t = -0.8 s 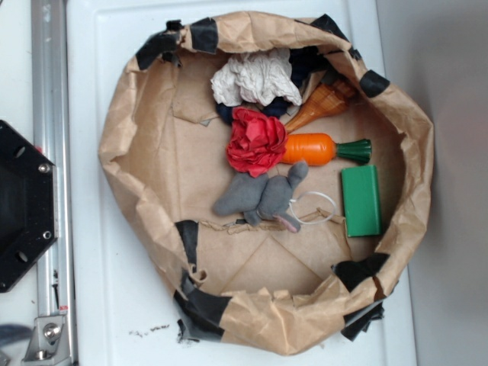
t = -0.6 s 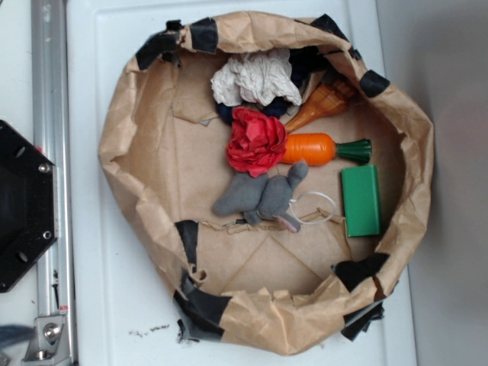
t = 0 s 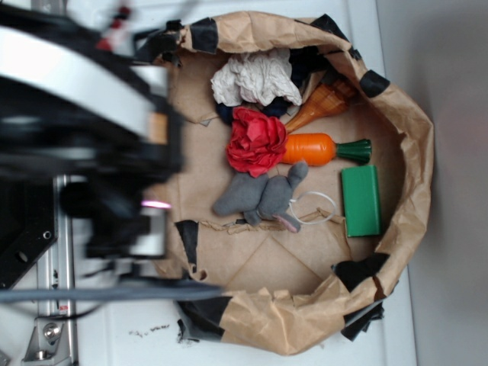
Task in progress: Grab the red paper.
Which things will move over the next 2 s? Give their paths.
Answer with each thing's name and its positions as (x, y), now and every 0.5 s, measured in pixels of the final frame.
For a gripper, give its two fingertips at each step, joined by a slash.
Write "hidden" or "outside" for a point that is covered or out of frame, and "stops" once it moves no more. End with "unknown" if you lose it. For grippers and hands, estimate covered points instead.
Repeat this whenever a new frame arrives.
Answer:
crumpled red paper: (255, 142) hidden (255, 142) (259, 151) (254, 157)
gray plush animal: (262, 197) (262, 197) (262, 197) (277, 206) (278, 207)
robot's right gripper: (165, 132)/(154, 229) (264, 131)/(245, 208) (255, 100)/(239, 172) (287, 148)/(261, 210) (273, 150)/(256, 206)

